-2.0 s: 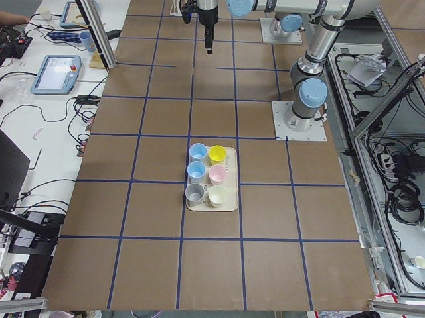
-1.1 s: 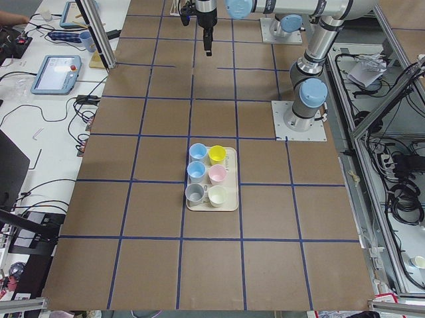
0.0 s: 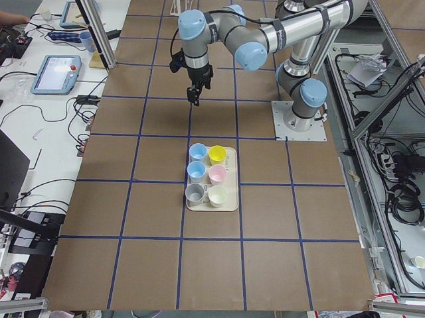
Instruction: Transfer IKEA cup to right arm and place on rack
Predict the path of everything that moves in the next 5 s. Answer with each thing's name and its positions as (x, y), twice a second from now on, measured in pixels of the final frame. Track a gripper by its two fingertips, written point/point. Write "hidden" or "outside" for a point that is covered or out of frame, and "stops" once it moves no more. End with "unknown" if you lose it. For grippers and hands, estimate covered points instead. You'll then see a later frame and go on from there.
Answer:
robot's left gripper: (197, 108)/(208, 93) (188, 135)/(204, 123) (179, 150)/(197, 140) (178, 155)/(195, 145) (180, 158)/(196, 149) (182, 160)/(197, 151) (186, 166)/(200, 157) (193, 162)/(197, 159) (194, 156)/(195, 156) (187, 133)/(187, 133) (182, 101)/(182, 100)

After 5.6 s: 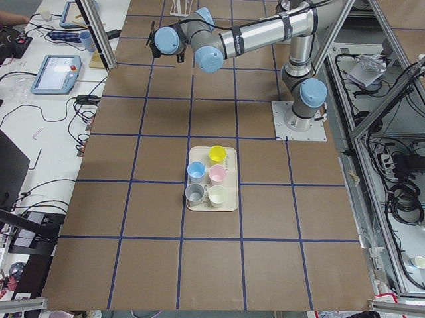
robot's left gripper: (183, 49)/(183, 48) (190, 19)/(190, 18) outside outside outside outside outside stops

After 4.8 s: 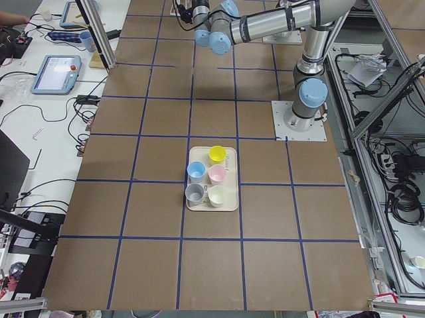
robot's left gripper: outside outside outside (201, 12)/outside (208, 42)/(200, 23) (216, 57)/(210, 42) (215, 62)/(213, 49) stops

